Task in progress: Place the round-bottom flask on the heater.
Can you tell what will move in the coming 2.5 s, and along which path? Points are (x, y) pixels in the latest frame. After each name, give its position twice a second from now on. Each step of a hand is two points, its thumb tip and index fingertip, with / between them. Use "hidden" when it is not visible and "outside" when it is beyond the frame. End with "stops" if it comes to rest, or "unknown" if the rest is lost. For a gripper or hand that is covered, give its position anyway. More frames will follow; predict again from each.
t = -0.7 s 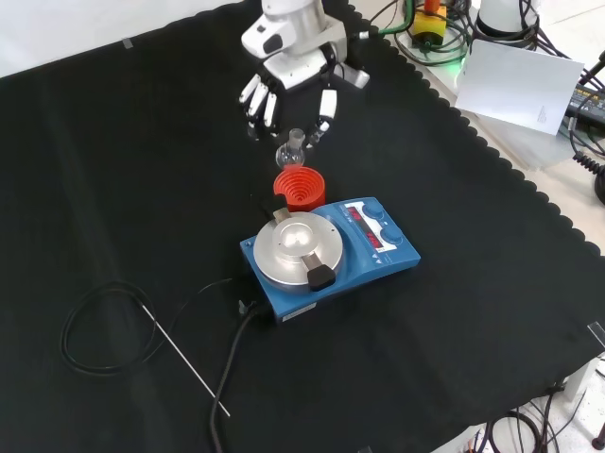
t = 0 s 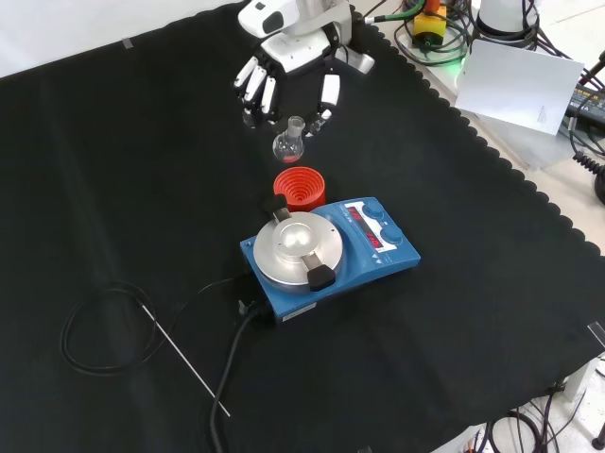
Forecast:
clear round-bottom flask: (289, 142) (285, 165) (287, 198) (296, 224) stops
five-fingered robot hand: (307, 135)/(274, 125) (304, 156)/(269, 150) (306, 188)/(269, 188) (315, 210)/(283, 213) (315, 213)/(281, 214) (313, 212)/(275, 212)

